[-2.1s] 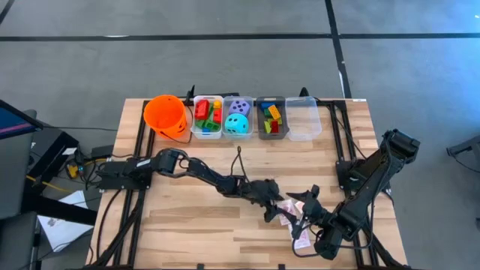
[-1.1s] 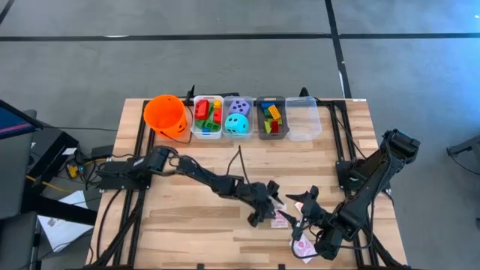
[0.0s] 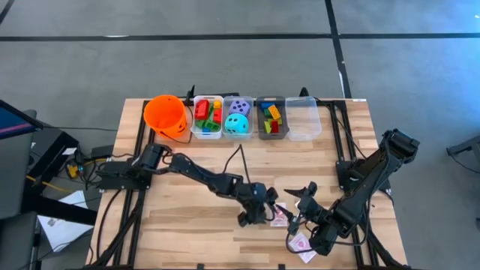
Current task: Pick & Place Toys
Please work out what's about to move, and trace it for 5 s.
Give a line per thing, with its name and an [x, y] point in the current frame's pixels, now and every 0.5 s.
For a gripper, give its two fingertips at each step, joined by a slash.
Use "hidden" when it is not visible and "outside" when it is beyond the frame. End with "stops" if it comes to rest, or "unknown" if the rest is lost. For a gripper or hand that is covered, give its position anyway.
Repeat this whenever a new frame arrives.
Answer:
red playing card box: [278, 214] [278, 214] [273, 196] [264, 186] [258, 185] stops
robot's left gripper: [277, 214]/[266, 224] [274, 210]/[264, 220] [264, 190]/[259, 203] [253, 181]/[255, 194] [257, 182]/[257, 196] [252, 183]/[246, 196] [251, 173]/[245, 188] [255, 176]/[246, 190] stops

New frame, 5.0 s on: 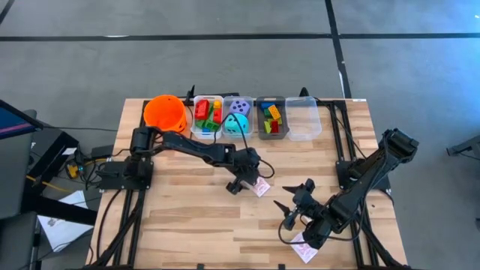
red playing card box: [257, 184] [256, 183] [257, 180] [261, 165] [261, 140] [255, 173] [257, 191] [263, 189] [272, 175] [295, 138] [308, 110]
robot's left gripper: [258, 175]/[248, 189] [256, 174]/[247, 188] [254, 174]/[248, 186] [260, 156]/[255, 170] [258, 126]/[259, 142] [250, 167]/[246, 183] [255, 183]/[250, 199] [259, 183]/[254, 199] [254, 165]/[251, 181] [235, 131]/[239, 148] [232, 133]/[236, 149]
robot's right gripper: [274, 200]/[282, 187] [274, 200]/[282, 187] [274, 201]/[282, 188] [274, 202]/[282, 189] [274, 200]/[281, 187] [269, 206]/[273, 190] [263, 201]/[266, 186] [262, 196]/[263, 186] [267, 184]/[268, 181] [299, 138]/[302, 137] [313, 112]/[317, 111]

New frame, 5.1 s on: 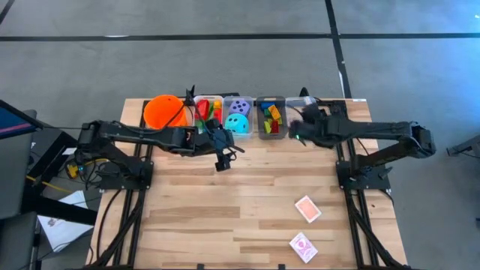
red playing card box: [310, 106] hidden hidden hidden [301, 121] stops
robot's left gripper: [231, 135]/[235, 151] [221, 144]/[225, 159] [227, 144]/[231, 159] [229, 143]/[234, 158] [244, 175]/[240, 191] [264, 188]/[259, 204] [269, 178]/[265, 194] [257, 168]/[254, 185] [256, 163]/[252, 181] [256, 162]/[252, 180] [252, 165]/[249, 182]
robot's right gripper: [311, 110]/[315, 109] [300, 113]/[303, 112] [295, 124]/[299, 117] [299, 127]/[307, 118] [281, 183]/[288, 173] [284, 194]/[289, 186] [296, 198]/[300, 193] [304, 208]/[313, 201] [304, 216]/[320, 205] [305, 216]/[320, 204] [298, 218]/[311, 206]

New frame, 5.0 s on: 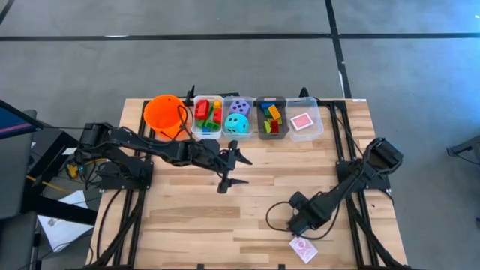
orange playing card box: [306, 210] [301, 188] [295, 167] [295, 129] [308, 94] hidden [299, 111] stops
robot's left gripper: [252, 165]/[249, 182] [252, 165]/[249, 182] [250, 147]/[251, 165] [236, 149]/[238, 165] [233, 151]/[235, 167] [233, 152]/[235, 169] [233, 153]/[235, 168] [234, 152]/[237, 168] [237, 149]/[239, 166] stops
robot's right gripper: [298, 218]/[311, 206] [296, 211]/[307, 202] [290, 174]/[304, 167] [289, 131]/[304, 125] [304, 101]/[319, 97] [299, 104]/[317, 97] [280, 158]/[296, 145] [296, 228]/[308, 211] [294, 239]/[307, 225] [292, 257]/[305, 243] [292, 259]/[305, 245]

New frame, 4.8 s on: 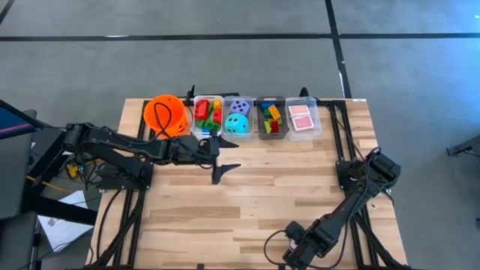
pink playing card box: [303, 248] [303, 248] [303, 248] [303, 248] [303, 248] [304, 249] [305, 250] [305, 250] [305, 250] [311, 241] [301, 173]
robot's right gripper: [293, 258]/[306, 244] [291, 257]/[304, 243] [294, 250]/[308, 238] [296, 247]/[311, 235] [295, 250]/[308, 236] [290, 252]/[302, 237] [293, 247]/[306, 233] [293, 248]/[307, 235] [296, 255]/[311, 243] [304, 239]/[315, 229] [292, 175]/[307, 169]

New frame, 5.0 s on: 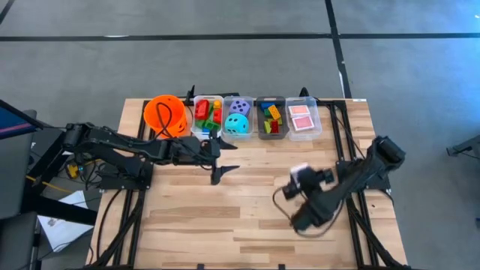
pink playing card box: [301, 173] [306, 127] [307, 113] [305, 118] [304, 125] stops
robot's left gripper: [238, 149]/[240, 166] [236, 151]/[239, 167] [230, 155]/[233, 170] [230, 155]/[233, 170] [231, 155]/[234, 170] [239, 156]/[239, 174] [209, 157]/[205, 176] [189, 136]/[192, 150] [190, 145]/[192, 158] [193, 152]/[195, 164] [193, 152]/[195, 164]
robot's right gripper: [292, 175]/[307, 169] [294, 118]/[309, 115] [302, 103]/[321, 101] [291, 117]/[307, 113] [269, 171]/[283, 160] [275, 209]/[284, 191] [301, 189]/[307, 169] [302, 177]/[308, 162] [296, 180]/[294, 164] [287, 170]/[286, 156] [284, 173]/[285, 161]

